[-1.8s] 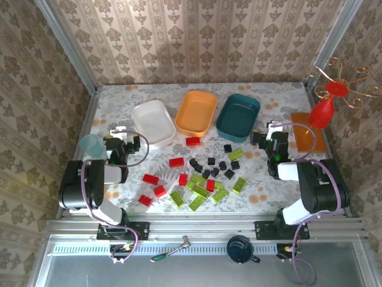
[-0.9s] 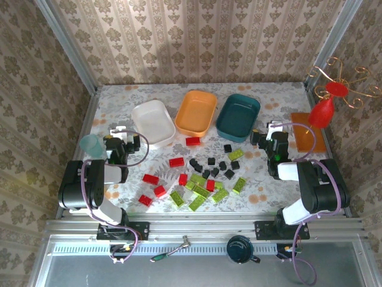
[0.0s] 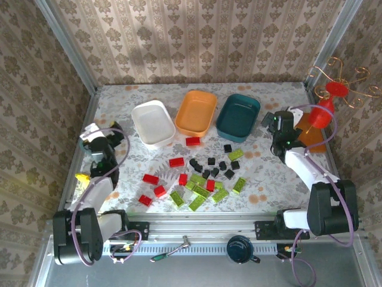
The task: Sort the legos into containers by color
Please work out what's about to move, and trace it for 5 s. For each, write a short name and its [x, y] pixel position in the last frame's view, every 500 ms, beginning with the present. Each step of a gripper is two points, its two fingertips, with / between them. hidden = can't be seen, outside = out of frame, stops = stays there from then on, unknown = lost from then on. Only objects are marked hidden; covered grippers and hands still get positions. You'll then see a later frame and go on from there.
teal container: [238, 118] [238, 118] [238, 120] [237, 121] [236, 123] [237, 126] stops
green lego brick: [239, 185] [239, 185] [239, 185] [239, 185] [239, 185] [239, 185] [239, 185] [239, 185] [239, 160] [240, 139] hidden
robot's left gripper: [92, 135]/[111, 123] [98, 134]/[106, 121] [115, 136]/[127, 128] [121, 138]/[131, 130] [131, 146]/[143, 139] [136, 149]/[149, 143] [139, 153]/[153, 148] [140, 153]/[155, 148] [141, 154]/[156, 150] [143, 159]/[158, 155] [140, 167]/[156, 163]
robot's right gripper: [272, 117]/[292, 128] [248, 128]/[263, 137] [242, 141]/[260, 151] [240, 129]/[251, 135] [244, 140]/[251, 142] [241, 147]/[257, 150] [238, 177]/[255, 180] [235, 182]/[250, 184] [239, 179]/[244, 180] [236, 128]/[241, 130] [227, 127]/[243, 129]

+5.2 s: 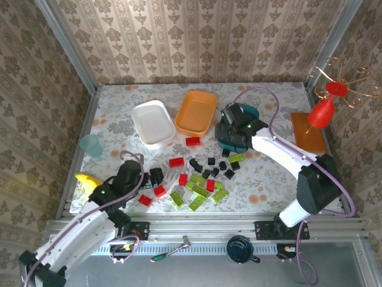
orange container: [196, 113] [196, 113] [196, 113] [196, 113] [196, 113] [196, 113] [196, 113] [197, 116] [198, 124] stops
red lego brick: [145, 200] [145, 200] hidden hidden hidden hidden hidden hidden hidden [203, 132] [205, 133]
long red lego brick: [193, 141] [193, 141] [193, 141] [193, 141] [193, 141] [193, 141] [193, 141] [193, 144] [192, 152] stops
robot's left gripper: [142, 175]/[159, 172] [137, 191]/[155, 188] [138, 199]/[155, 196] [139, 203]/[152, 200] [147, 193]/[158, 192] [176, 136]/[186, 136] [189, 118]/[199, 118] [193, 131]/[202, 131] [195, 133]/[205, 134] [190, 123]/[210, 124] [164, 155]/[181, 154]
robot's right gripper: [221, 131]/[237, 132] [227, 149]/[243, 149] [230, 146]/[247, 147] [233, 145]/[249, 147] [233, 146]/[250, 147] [234, 148]/[250, 150] [236, 149]/[252, 151] [237, 148]/[254, 151] [237, 148]/[254, 151] [238, 151]/[255, 154] [237, 154]/[254, 156]

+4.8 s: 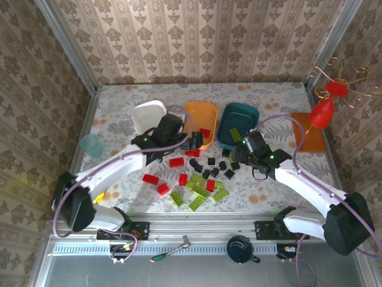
long red lego brick: [150, 179] [150, 179] [150, 179] hidden hidden hidden hidden hidden [207, 120] stops
robot's left gripper: [179, 135]/[199, 137] [143, 178]/[159, 169] [143, 187]/[156, 175] [150, 176]/[157, 171] [151, 177]/[161, 172] [166, 151]/[172, 149] [198, 114]/[205, 114] [197, 114]/[209, 114] [173, 123]/[194, 122] [148, 181]/[168, 179] [156, 186]/[171, 184]
robot's right gripper: [237, 153]/[254, 155] [237, 153]/[253, 156] [237, 153]/[254, 156] [238, 154]/[255, 156] [239, 154]/[255, 156] [240, 155]/[256, 157] [239, 154]/[256, 157] [240, 154]/[257, 157] [238, 157]/[255, 160] [237, 161]/[253, 163] [236, 162]/[252, 164]

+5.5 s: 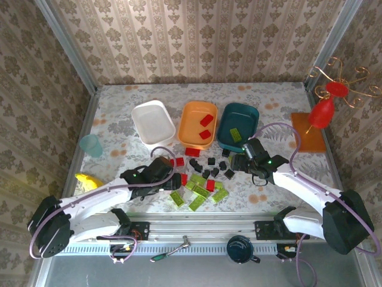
robot's left gripper: [161, 179]/[177, 180] [162, 183]/[175, 184] [165, 184]/[173, 184] [176, 147]/[184, 148] [198, 120]/[205, 120] [192, 111]/[207, 112] [171, 135]/[190, 137] [159, 146]/[178, 147] [153, 151]/[172, 151] [151, 152]/[170, 151] [145, 153]/[165, 152]
robot's right gripper: [235, 162]/[252, 164] [224, 159]/[239, 158] [224, 160]/[239, 156] [227, 160]/[242, 157] [229, 162]/[244, 160] [226, 168]/[241, 166] [212, 182]/[225, 176] [199, 173]/[209, 167] [197, 170]/[204, 164] [199, 169]/[203, 166] [184, 152]/[187, 150]

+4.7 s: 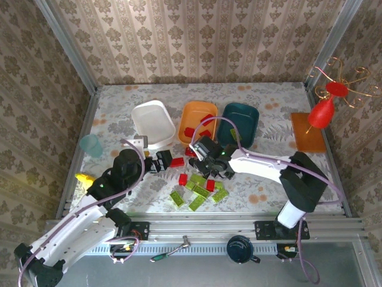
red lego brick: [183, 179] [183, 179] [183, 179] [183, 179] hidden hidden hidden hidden [200, 127] stops
robot's left gripper: [149, 152]/[168, 151] [145, 155]/[164, 153] [143, 160]/[162, 158] [156, 170]/[175, 170] [172, 172]/[188, 176] [174, 175]/[185, 179] [178, 167]/[184, 169] [192, 118]/[199, 119] [190, 115]/[204, 116] [177, 140]/[197, 144] [162, 156]/[182, 159]
robot's right gripper: [199, 166]/[202, 163] [166, 138]/[169, 136] [154, 127]/[164, 123] [179, 137]/[190, 133] [205, 151]/[217, 147] [213, 152]/[226, 148] [216, 154]/[229, 150] [221, 155]/[235, 153] [223, 156]/[237, 153] [222, 171]/[236, 168] [217, 198]/[231, 191]

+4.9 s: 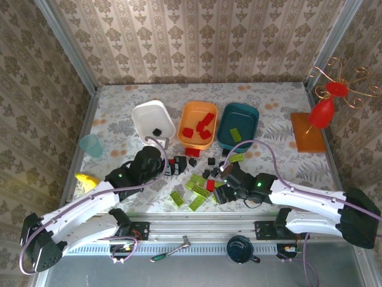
green lego brick: [220, 195] hidden hidden hidden hidden hidden [228, 132] stops
robot's left gripper: [163, 154]/[184, 157] [159, 157]/[180, 160] [154, 159]/[175, 160] [153, 158]/[173, 159] [151, 158]/[171, 159] [150, 165]/[170, 164] [158, 182]/[177, 184] [166, 194]/[185, 201] [168, 196]/[184, 203] [169, 190]/[185, 197] [167, 191]/[184, 198]
robot's right gripper: [218, 194]/[232, 187] [213, 199]/[228, 189] [213, 201]/[227, 191] [217, 197]/[228, 190] [232, 143]/[245, 143] [227, 126]/[242, 128] [221, 131]/[238, 132] [225, 141]/[242, 141] [227, 141]/[244, 141] stops

